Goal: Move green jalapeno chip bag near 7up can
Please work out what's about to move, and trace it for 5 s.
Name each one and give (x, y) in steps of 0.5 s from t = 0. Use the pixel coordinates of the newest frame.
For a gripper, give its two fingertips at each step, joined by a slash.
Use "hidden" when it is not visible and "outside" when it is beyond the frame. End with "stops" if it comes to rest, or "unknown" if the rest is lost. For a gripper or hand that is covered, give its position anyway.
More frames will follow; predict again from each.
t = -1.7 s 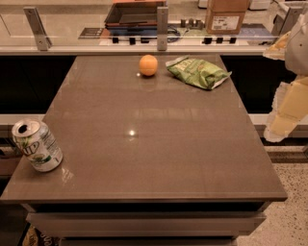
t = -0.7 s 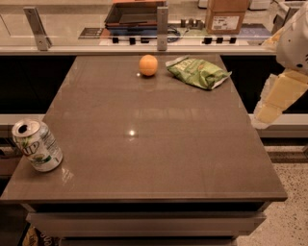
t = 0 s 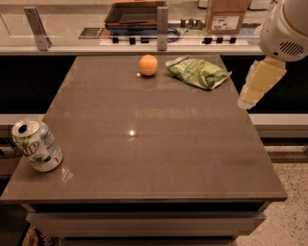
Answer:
robot gripper with tan fingers: (244, 105)/(255, 32) (238, 100)/(250, 29) (231, 93)/(243, 29) (223, 87)/(236, 31) (218, 84)/(232, 34) (214, 83)/(229, 38) (210, 86)/(225, 44) (207, 91)/(220, 51) (205, 95)/(218, 55) (199, 94)/(211, 55) (197, 91)/(206, 59)

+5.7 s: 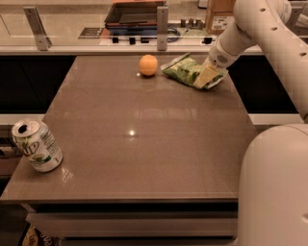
green jalapeno chip bag: (194, 72) (195, 69) (195, 68) (196, 67) (195, 69) (198, 68) (197, 65) (190, 71) (179, 80) (164, 90) (152, 100)
robot gripper with tan fingers: (196, 87)/(201, 66) (198, 80)/(200, 69) (198, 78)/(200, 70) (198, 77)/(200, 69) (200, 74)/(201, 66) (203, 72)/(205, 63) (203, 69)/(204, 61) (196, 75)/(198, 66) (187, 85)/(189, 74) (175, 95)/(177, 84) (164, 105)/(167, 94)

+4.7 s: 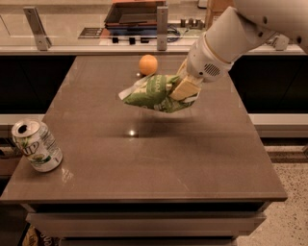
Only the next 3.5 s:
green jalapeno chip bag: (159, 93) (149, 104) (135, 114) (122, 120) (114, 126) (109, 132) (107, 135) (106, 135)
robot gripper with tan fingers: (170, 98)/(173, 87) (161, 109)/(163, 98) (150, 119)/(152, 107) (137, 125)/(139, 113) (130, 131)/(132, 119) (124, 138)/(127, 127) (121, 141)/(124, 129) (121, 142)/(123, 130)

